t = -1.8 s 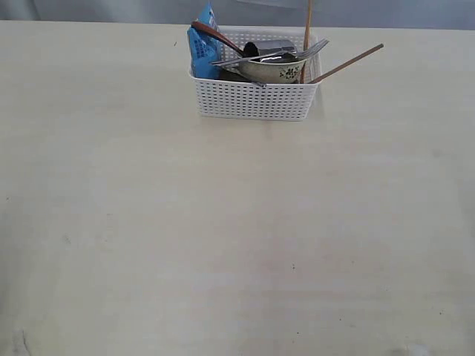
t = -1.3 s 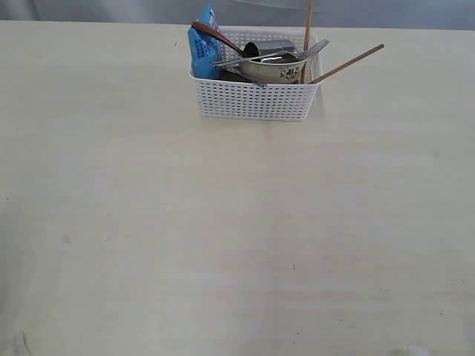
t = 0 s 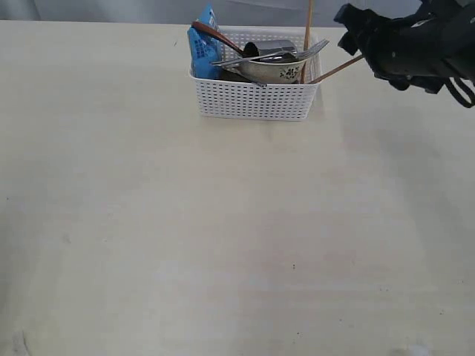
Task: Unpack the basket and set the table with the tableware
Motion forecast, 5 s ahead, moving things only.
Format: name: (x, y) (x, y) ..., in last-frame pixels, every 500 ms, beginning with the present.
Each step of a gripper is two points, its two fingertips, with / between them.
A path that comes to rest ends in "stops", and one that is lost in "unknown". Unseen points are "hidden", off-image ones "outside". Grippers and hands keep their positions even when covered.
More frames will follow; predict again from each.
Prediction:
brown wooden chopstick: (324, 76) (324, 75) (324, 75) (329, 64) (334, 49) (341, 25) (343, 55) (351, 178) (335, 219) (326, 220) (325, 220)
robot's right gripper: (345, 41)/(379, 66) (353, 41)/(382, 67) (368, 47)/(372, 52) (369, 44)/(373, 48) (383, 5)/(386, 8) outside outside (355, 92)/(359, 93) (319, 140)/(323, 140) (314, 144)/(317, 145) (313, 151)/(316, 151)

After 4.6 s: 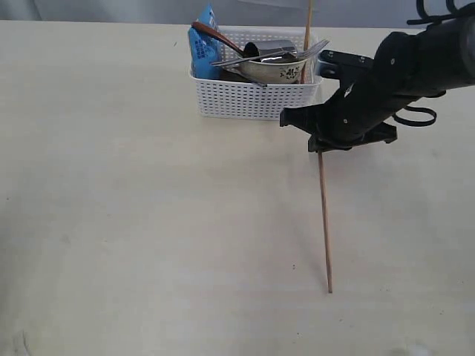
brown wooden chopstick: (306, 44) (306, 44) (306, 44) (306, 44) (306, 44) (306, 44) (306, 44) (306, 44) (306, 44) (311, 30) (331, 21)
robot's right gripper: (314, 146)/(317, 146) (313, 151)/(316, 152) (313, 152)/(316, 153) (308, 151)/(320, 153) (302, 145)/(326, 149) (317, 27)/(347, 29) (299, 5)/(322, 8) (294, 7)/(316, 10) (306, 6)/(311, 6) outside outside

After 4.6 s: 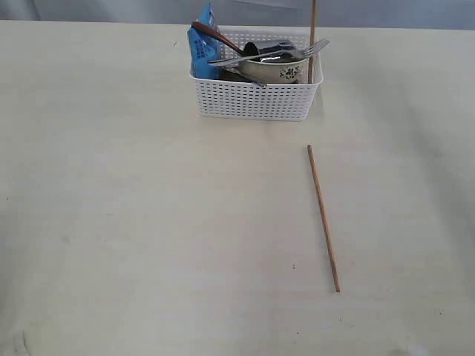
brown wooden chopstick: (312, 26) (336, 19) (359, 13) (387, 55) (389, 162) (356, 217) (350, 216) (342, 215) (340, 215) (335, 214) (329, 214)
silver metal fork: (269, 54) (262, 55) (255, 56) (251, 57) stops
robot's right gripper: outside outside outside outside (359, 105)/(365, 105) (344, 142)/(350, 143) (341, 143)/(346, 144) (331, 146)/(337, 146) (327, 148)/(332, 149) (324, 151)/(334, 152) (312, 144)/(336, 148)

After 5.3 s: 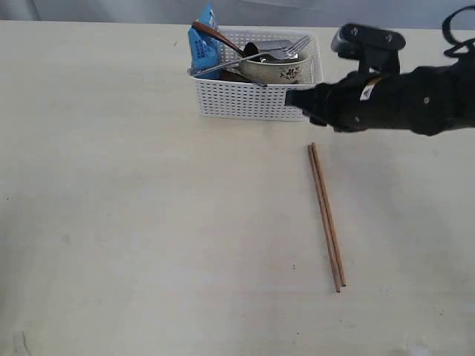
robot's right gripper: (307, 113)/(332, 116) (305, 25)/(332, 28) (300, 3)/outside (293, 23)/(318, 10) (290, 46)/(299, 21) (269, 71)/(267, 46) (252, 69)/(251, 43) (218, 67)/(216, 39) (227, 72)/(224, 46) (226, 75)/(223, 50) (226, 78)/(224, 53)

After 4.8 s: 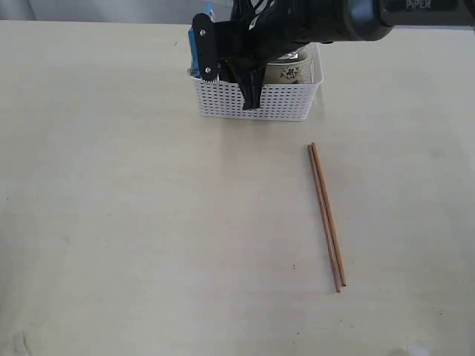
silver metal fork: (251, 57) (250, 58) (249, 59) (245, 43) (242, 27) (253, 70) (249, 121) (213, 163) (205, 200) (192, 203) (164, 198)
robot's right gripper: (226, 78)/(224, 53) (225, 70)/(224, 61) (223, 67)/(223, 65) (208, 63)/(208, 61) (205, 8)/(205, 7) (220, 43)/(221, 42) (229, 86)/(230, 86) (194, 122)/(195, 122) (202, 159)/(203, 159) (217, 165)/(218, 165) (158, 155)/(159, 155)

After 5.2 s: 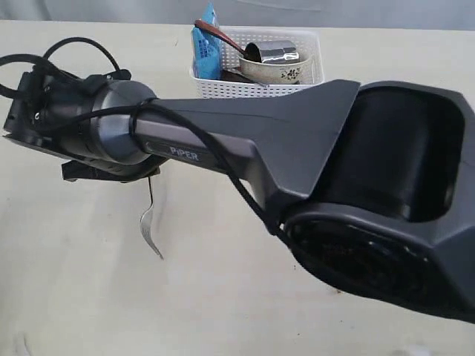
silver metal fork: (151, 200) (154, 202) (156, 204) (160, 207) (166, 211) (173, 211) (178, 211) (182, 210) stops
robot's right gripper: (153, 166)/(155, 166) (159, 172)/(161, 172) (162, 175)/(163, 175) (168, 179)/(169, 178) (172, 183)/(173, 183) (172, 183)/(173, 183) (156, 181)/(184, 175) (174, 120)/(206, 110) (247, 64)/(267, 57) (324, 9)/(324, 9) (336, 5)/(336, 5)

